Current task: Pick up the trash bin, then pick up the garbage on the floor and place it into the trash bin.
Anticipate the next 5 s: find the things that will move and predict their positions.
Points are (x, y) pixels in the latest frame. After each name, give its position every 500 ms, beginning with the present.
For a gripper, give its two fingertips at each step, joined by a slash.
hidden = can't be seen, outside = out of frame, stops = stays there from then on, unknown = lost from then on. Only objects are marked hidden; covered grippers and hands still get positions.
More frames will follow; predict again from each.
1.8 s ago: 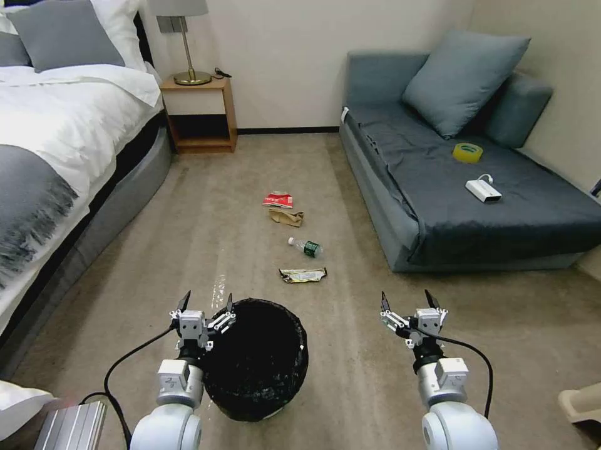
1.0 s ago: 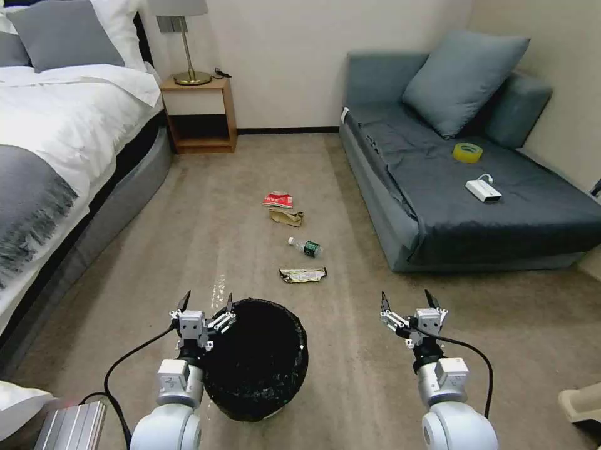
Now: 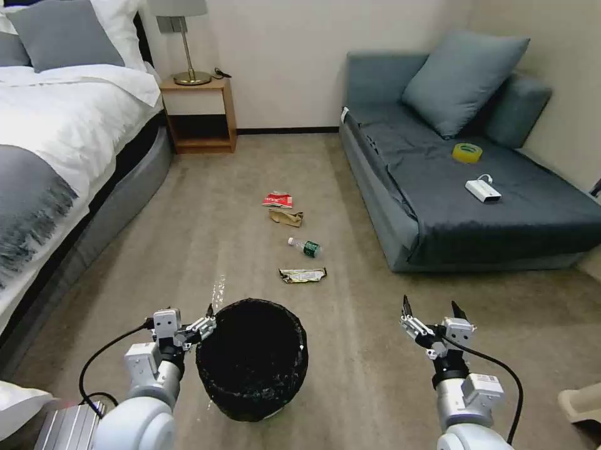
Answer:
black-lined trash bin: (253, 359) (253, 359) (253, 359) (253, 358) (253, 356) (237, 330) (217, 313) (213, 312) (206, 311) (191, 308) (178, 305)
silver and yellow snack wrapper: (302, 276) (302, 276) (302, 276) (302, 276) (302, 276) (302, 276) (302, 276) (302, 276) (302, 276) (302, 277) (303, 293)
plastic bottle with green label: (306, 248) (306, 248) (306, 248) (306, 248) (306, 248) (306, 248) (306, 248) (306, 248) (306, 248) (306, 249) (307, 263)
robot's left gripper: (168, 313)/(212, 308) (177, 328)/(219, 323) (182, 343)/(218, 337) (202, 341)/(217, 339) (209, 339)/(211, 339) (196, 316)/(198, 315) (163, 293)/(165, 292) (165, 294)/(167, 293) (156, 294)/(159, 293) (139, 292)/(142, 291) (123, 290)/(126, 289)
robot's right gripper: (453, 306)/(406, 300) (451, 309)/(405, 302) (450, 311)/(405, 304) (457, 314)/(411, 306) (454, 313)/(407, 305) (442, 303)/(396, 300) (432, 305)/(387, 307) (431, 306)/(386, 307) (429, 305)/(384, 307) (425, 304)/(381, 307) (421, 305)/(377, 308)

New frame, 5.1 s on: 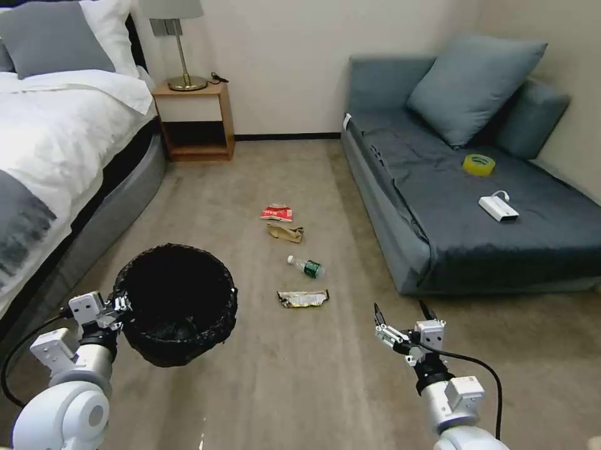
silver and yellow snack wrapper: (303, 298) (304, 323) (304, 359) (304, 381) (305, 380) (305, 379) (305, 379) (305, 379) (303, 378) (300, 377) (294, 376)
plastic bottle with green label: (307, 267) (308, 288) (309, 316) (310, 335) stops
robot's right gripper: (421, 305)/(377, 308) (420, 305)/(376, 308) (413, 308)/(370, 312) (373, 333)/(336, 338) (341, 379)/(310, 371) (334, 388)/(307, 373) (338, 386)/(310, 372) (332, 384)/(305, 371) (336, 385)/(309, 372) (328, 382)/(301, 371) (321, 380)/(307, 375)

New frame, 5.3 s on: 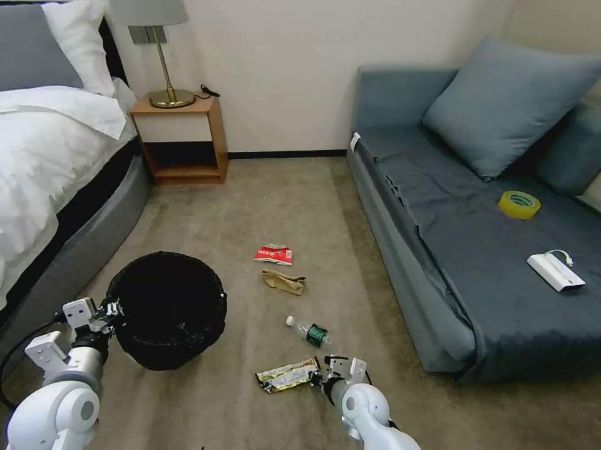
black-lined trash bin: (167, 310) (168, 313) (179, 323) (192, 327) (180, 326) (177, 328) (176, 329) stops
robot's left gripper: (115, 295)/(118, 295) (117, 299)/(119, 298) (131, 308)/(133, 307) (145, 312)/(146, 311) (131, 311)/(133, 310) (129, 313)/(131, 312) (127, 315)/(129, 314) (126, 317)/(129, 317) stops
robot's right gripper: (314, 376)/(310, 375) (313, 373)/(312, 373) (319, 359)/(319, 359) (325, 354)/(324, 354) (325, 375)/(315, 370) (333, 374)/(309, 362) (328, 376)/(302, 363) (322, 374)/(295, 362) (317, 372)/(291, 361) (311, 373)/(288, 364) (304, 372)/(296, 369)

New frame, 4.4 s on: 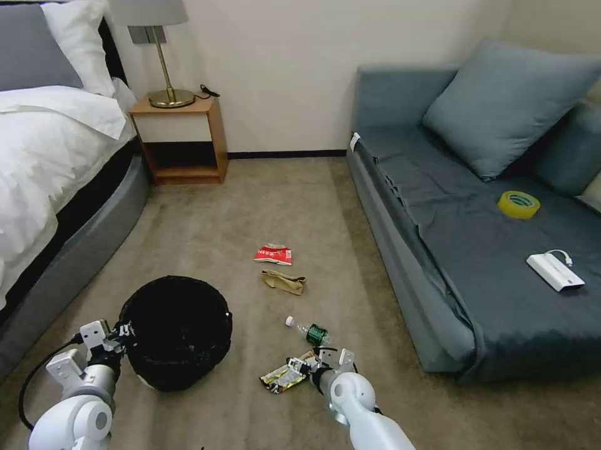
black-lined trash bin: (176, 333) (176, 333) (176, 333) (182, 332) (188, 331) (195, 331) (208, 330) (220, 328) (224, 332) (225, 336) (215, 334)
silver and yellow snack wrapper: (290, 371) (286, 371) (283, 370) (286, 349) (290, 327) (292, 307) (285, 290) (278, 272) (258, 291) (236, 319) (222, 330)
robot's left gripper: (128, 319)/(130, 318) (127, 320)/(130, 320) (128, 320)/(130, 319) (129, 320)/(131, 319) (137, 319)/(139, 318) (159, 318)/(161, 318) (170, 314)/(172, 313) (173, 310)/(175, 309) (183, 310)/(184, 310) (179, 318)/(181, 318) (171, 314)/(172, 314)
robot's right gripper: (313, 374)/(288, 363) (305, 372)/(294, 368) (300, 371)/(299, 371) (299, 361)/(299, 361) (302, 345)/(302, 345) (302, 293)/(302, 293) (301, 248)/(301, 248) (285, 255)/(284, 255) (263, 271)/(263, 271) (238, 302)/(237, 302) (236, 319)/(220, 327)

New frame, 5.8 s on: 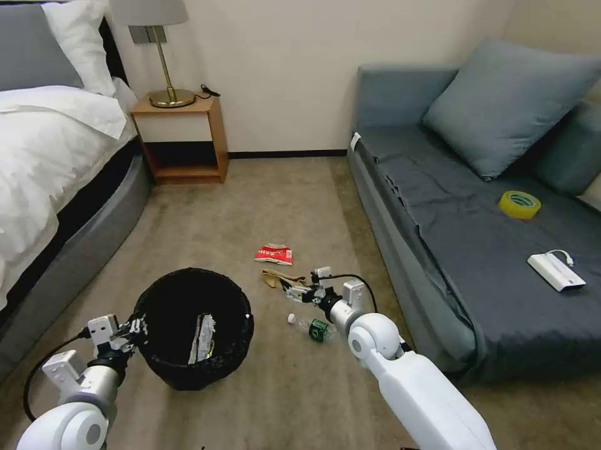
black-lined trash bin: (193, 329) (178, 332) (177, 328) (177, 328) (176, 328) (175, 328) (175, 328) (180, 329) (187, 329) (192, 330) (196, 331)
silver and yellow snack wrapper: (202, 340) (187, 343) (187, 339) (187, 339) (186, 339) (185, 339) (186, 340) (191, 340) (198, 341) (204, 342) (209, 344)
plastic bottle with green label: (313, 328) (313, 328) (313, 328) (313, 327) (313, 326) (313, 325) (312, 313) (296, 274) (260, 254) (227, 283) (193, 312)
robot's left gripper: (143, 311)/(145, 310) (128, 315)/(130, 315) (127, 311)/(129, 310) (126, 310)/(128, 309) (127, 310)/(129, 309) (124, 310)/(126, 310) (124, 312)/(126, 312) (129, 313)/(131, 312) (138, 311)/(140, 310) (143, 310)/(145, 309) (146, 315)/(148, 315)
robot's right gripper: (313, 276)/(283, 283) (314, 284)/(289, 298) (326, 304)/(308, 325) (328, 312)/(311, 334) (325, 314)/(308, 336) (325, 319)/(312, 335) (319, 323)/(315, 328) (306, 266)/(301, 270) (237, 257)/(231, 263) (203, 309)/(197, 317) (210, 310)/(192, 333)

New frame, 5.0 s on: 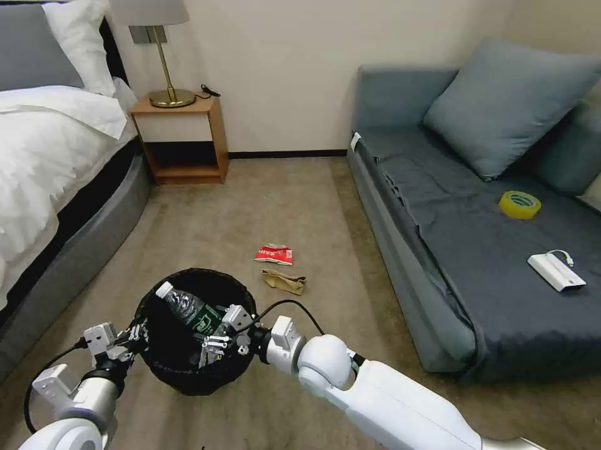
black-lined trash bin: (196, 331) (196, 330) (191, 328) (181, 326) (172, 325) (165, 323) (158, 322) (152, 320) (148, 320) (141, 319) (137, 319)
silver and yellow snack wrapper: (209, 344) (213, 339) (209, 336) (199, 333) (192, 331) (187, 329) (181, 328) (174, 325) (172, 326) (166, 324) (162, 323)
plastic bottle with green label: (193, 312) (198, 347) (194, 357) (185, 355) (178, 354) (173, 353) (169, 352) (163, 350) (160, 350) (154, 349) (150, 348)
robot's left gripper: (146, 315)/(148, 315) (146, 316)/(147, 315) (140, 314)/(142, 313) (124, 311)/(126, 310) (119, 315)/(121, 314) (114, 316)/(116, 315) (101, 316)/(103, 314) (96, 313)/(98, 312) (90, 315)/(92, 313) (80, 315)/(82, 314) (82, 312)/(84, 311)
robot's right gripper: (210, 310)/(192, 333) (239, 287)/(209, 322) (321, 276)/(284, 300) (357, 287)/(317, 305) (365, 293)/(323, 310) (361, 295)/(320, 314) (360, 291)/(318, 310) (358, 292)/(317, 311) (356, 293)/(315, 313) (351, 293)/(311, 313) (349, 292)/(309, 312)

